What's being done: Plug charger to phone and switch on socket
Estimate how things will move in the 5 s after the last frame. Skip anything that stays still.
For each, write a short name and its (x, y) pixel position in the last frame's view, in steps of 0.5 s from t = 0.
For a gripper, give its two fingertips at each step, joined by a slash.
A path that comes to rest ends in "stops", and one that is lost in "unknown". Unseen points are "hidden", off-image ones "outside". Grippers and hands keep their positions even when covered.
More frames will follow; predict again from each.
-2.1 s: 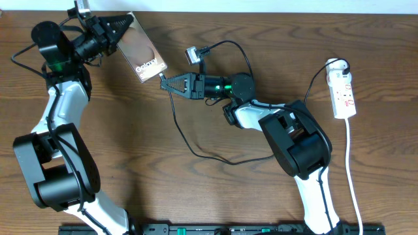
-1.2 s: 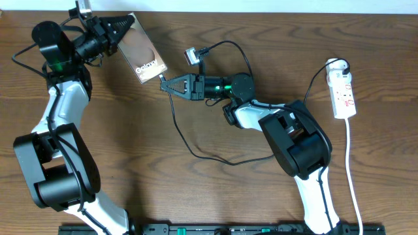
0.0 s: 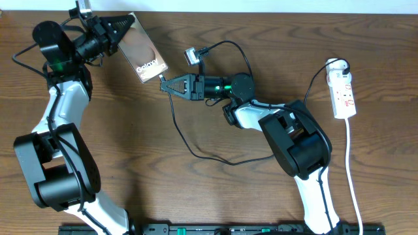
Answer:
Galaxy smartphone: (140, 48) (137, 47) (142, 48) (143, 48) (146, 48) (148, 50) (150, 50) (143, 54) (135, 57) (123, 65) (125, 66)
black charger cable: (243, 162) (243, 162) (243, 162) (243, 162) (243, 162) (243, 163) (243, 162) (241, 160) (239, 158) (234, 154) (235, 155)
robot's left gripper: (133, 19)/(133, 19) (128, 19)/(127, 18) (135, 19)/(135, 19) (136, 19)/(136, 19) (140, 19)/(140, 19) (145, 21)/(145, 21) (148, 21)/(148, 21) (158, 26)/(158, 25) (131, 29)/(131, 28) (126, 36)/(126, 36) (127, 36)/(127, 36)
robot's right gripper: (163, 86)/(163, 86) (163, 86)/(163, 86) (163, 87)/(163, 87) (163, 87)/(163, 87) (163, 88)/(163, 88) (163, 90)/(163, 90) (163, 90)/(163, 90) (164, 86)/(161, 85) (169, 82)/(166, 81) (180, 74)/(185, 87) (200, 71)/(211, 86)

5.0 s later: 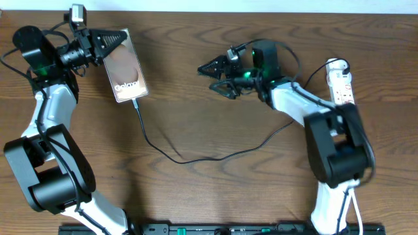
Galaxy smartphone: (123, 65) (147, 78) (170, 109) (174, 127) (175, 132) (175, 133) (175, 136) (178, 138) (182, 137) stops
black charger cable: (234, 154) (244, 168) (264, 189) (270, 196) (271, 198) (272, 199) (275, 201) (277, 203) stops
robot's left gripper: (127, 36)/(126, 36) (152, 51)/(152, 51) (175, 92)/(175, 91) (176, 106)/(177, 106) (176, 113)/(177, 112) (175, 114)/(178, 112) (174, 117)/(181, 112) (166, 123)/(175, 118) (164, 124)/(174, 118) (157, 123)/(170, 115) (151, 95)/(174, 88)
robot's right gripper: (199, 71)/(210, 86) (224, 83)/(248, 94) (233, 92)/(260, 100) (233, 95)/(262, 102) stops

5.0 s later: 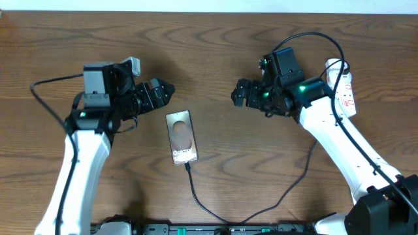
robot's right gripper: (234, 97)/(263, 104) (313, 60)/(343, 74) (365, 63)/(384, 78) (339, 63)/(361, 68) (335, 70)/(358, 76) (330, 77)/(351, 84) (330, 77)/(351, 84) (330, 76)/(352, 84) (327, 75)/(348, 84) stops

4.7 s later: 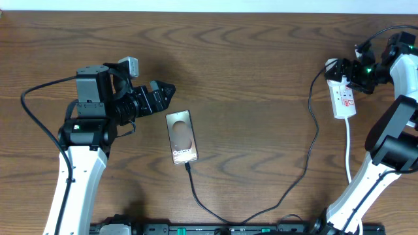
robot's left gripper: (150, 94)/(174, 88) (150, 94)/(174, 88) (150, 94)/(174, 88) (150, 94)/(174, 88) (150, 94)/(174, 88) (150, 94)/(174, 88) (150, 94)/(174, 88) (150, 94)/(174, 88) (144, 102)/(169, 95) (120, 123)/(150, 120) (112, 126)/(142, 127)
robot's right gripper: (326, 75)/(347, 84) (326, 75)/(347, 85) (329, 79)/(351, 91) (338, 79)/(362, 93) (346, 77)/(372, 92) (368, 56)/(400, 73) (374, 52)/(408, 69) stops

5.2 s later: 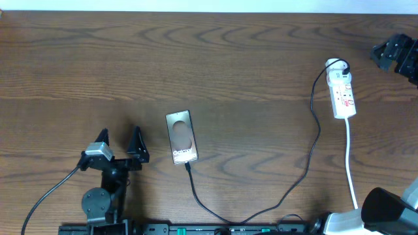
robot's right gripper: (374, 52)/(408, 69) (374, 52)/(408, 69) (374, 52)/(408, 69) (374, 52)/(408, 69) (373, 46)/(409, 60) (316, 42)/(353, 39) (306, 100)/(344, 95) (304, 125)/(341, 123) (308, 132)/(344, 134) stops

